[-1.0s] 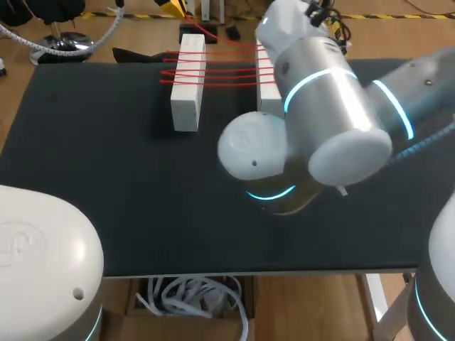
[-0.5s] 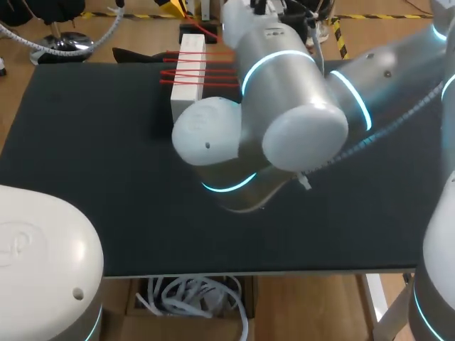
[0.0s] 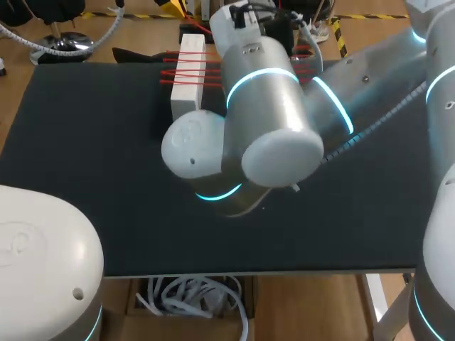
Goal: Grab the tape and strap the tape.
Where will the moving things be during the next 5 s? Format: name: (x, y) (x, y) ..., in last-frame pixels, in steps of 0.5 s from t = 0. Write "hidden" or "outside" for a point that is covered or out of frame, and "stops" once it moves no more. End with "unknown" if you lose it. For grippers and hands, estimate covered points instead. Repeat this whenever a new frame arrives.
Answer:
robot's right gripper: outside (240, 1) (229, 2) (220, 4) (215, 5) (209, 9) (199, 7) (196, 8) (199, 6) (210, 4) outside

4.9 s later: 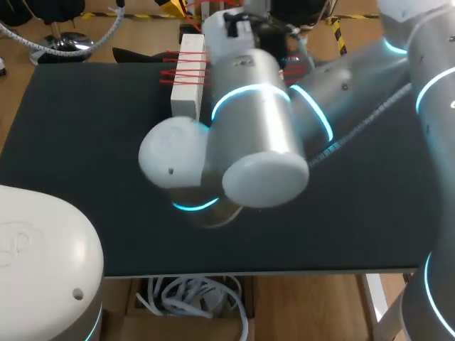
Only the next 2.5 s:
red wire loop: (222, 21) (222, 22) (221, 23) (191, 44) (149, 70) (114, 90)
robot's left gripper: (181, 9) (181, 9) (181, 9) (175, 14) (114, 61) (65, 94)

